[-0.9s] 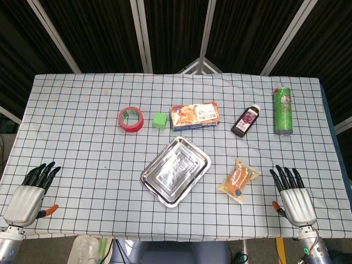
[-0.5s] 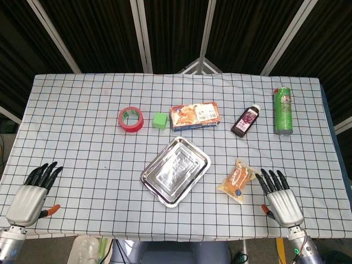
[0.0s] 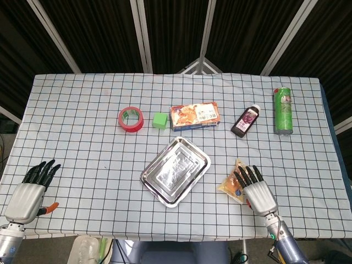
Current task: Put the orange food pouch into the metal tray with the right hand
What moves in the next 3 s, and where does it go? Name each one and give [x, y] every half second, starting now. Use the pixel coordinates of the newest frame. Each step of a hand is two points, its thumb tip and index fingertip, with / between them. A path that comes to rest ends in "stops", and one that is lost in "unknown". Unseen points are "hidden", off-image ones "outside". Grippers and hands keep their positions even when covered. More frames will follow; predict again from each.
orange food pouch: [238, 181] [238, 183] [235, 184] [201, 173] [182, 168] [184, 168] [185, 169]
right robot hand: [247, 200]/[234, 172] [235, 191]/[228, 172] [231, 190]/[224, 174] [196, 183]/[190, 164] [175, 177]/[168, 158] [186, 174]/[176, 149] [236, 184]/[223, 151]

